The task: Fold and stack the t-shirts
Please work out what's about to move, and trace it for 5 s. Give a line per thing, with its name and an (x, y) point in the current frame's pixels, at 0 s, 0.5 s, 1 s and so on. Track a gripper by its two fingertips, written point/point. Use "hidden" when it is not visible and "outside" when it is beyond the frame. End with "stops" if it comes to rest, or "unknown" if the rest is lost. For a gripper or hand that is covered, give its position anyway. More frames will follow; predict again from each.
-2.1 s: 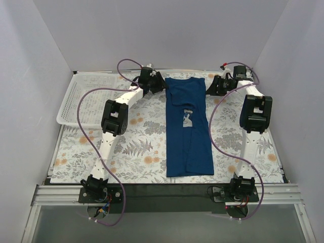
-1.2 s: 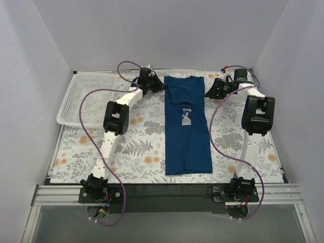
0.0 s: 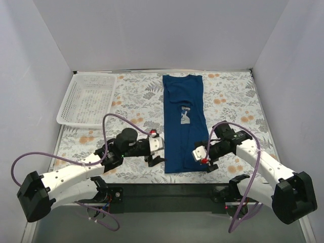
dark blue t-shirt: (185, 124) (185, 124) (185, 124) (185, 123) (185, 113) (185, 108) stops
robot's left gripper: (165, 142)/(168, 159) (170, 162)/(171, 175) (171, 165)/(171, 169) (172, 165)/(173, 168) (180, 136)/(180, 138) (174, 116)/(175, 118) (172, 114)/(173, 116) (171, 109)/(172, 111) (167, 100)/(175, 110) (157, 108)/(167, 113) (158, 132)/(168, 131)
robot's right gripper: (201, 169)/(194, 153) (205, 175)/(199, 161) (203, 172)/(200, 164) (202, 164)/(202, 164) (202, 135)/(202, 134) (200, 116)/(200, 115) (198, 113)/(198, 112) (197, 107)/(197, 107) (198, 106)/(201, 102) (203, 120)/(207, 115) (203, 131)/(210, 127)

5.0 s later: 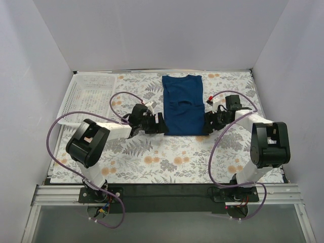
dark blue t-shirt: (185, 106) (184, 107) (180, 122) (180, 122) (180, 122) (179, 123) (177, 125) (176, 126) (173, 117) (170, 111) (166, 110)
robot's left gripper: (159, 131)/(169, 131) (167, 134)/(169, 134) (163, 152)/(168, 152) (166, 145)/(170, 156) (167, 151)/(169, 163) (169, 150)/(170, 155) (170, 163)/(170, 165) (161, 140)/(162, 143) (153, 104)/(154, 105) (148, 104)/(150, 106) (143, 103)/(145, 104)
robot's right gripper: (202, 131)/(210, 128) (204, 134)/(205, 134) (210, 144)/(214, 140) (210, 155)/(207, 144) (208, 154)/(205, 145) (207, 152)/(206, 148) (209, 156)/(209, 155) (199, 125)/(199, 125) (186, 91)/(186, 91) (179, 89)/(179, 89) (172, 89)/(175, 86)

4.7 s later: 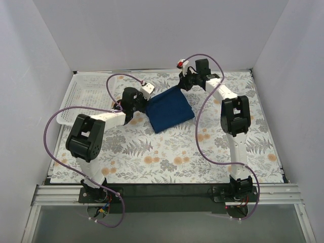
dark blue t-shirt: (170, 110) (164, 110) (163, 109) (161, 110) (160, 110) (162, 110) (162, 110) (162, 111) stops
robot's left gripper: (147, 102)/(148, 103) (137, 105)/(143, 107) (139, 94)/(151, 95) (153, 109)/(157, 108) (140, 109)/(144, 107) (131, 109)/(138, 105) (144, 101)/(152, 101) (157, 125)/(164, 125) (155, 128)/(163, 127) (132, 107)/(146, 111) (125, 124)/(139, 127)
robot's right gripper: (178, 87)/(178, 86) (168, 89)/(178, 83) (176, 93)/(177, 91) (172, 110)/(173, 110) (178, 113)/(178, 113) (182, 113)/(182, 113) (179, 97)/(179, 97) (165, 97)/(165, 97) (169, 92)/(171, 93) (178, 93)/(187, 90) (173, 110)/(179, 107)

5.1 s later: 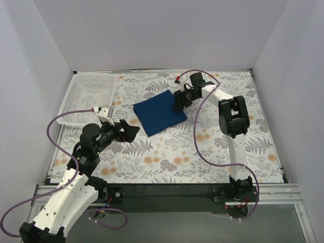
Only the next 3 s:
dark blue t-shirt: (160, 113) (177, 112) (231, 103) stops
robot's left gripper: (125, 124)/(139, 127) (125, 124)/(139, 127) (126, 125)/(140, 129) (127, 125)/(141, 129) (127, 125)/(141, 129) (125, 124)/(141, 128) (105, 118)/(123, 111)
robot's right gripper: (173, 112)/(177, 109) (194, 112)/(195, 112) (245, 107)/(248, 106) (247, 98)/(254, 95) (235, 118)/(237, 118) (239, 114)/(248, 110) (251, 110)/(274, 111)

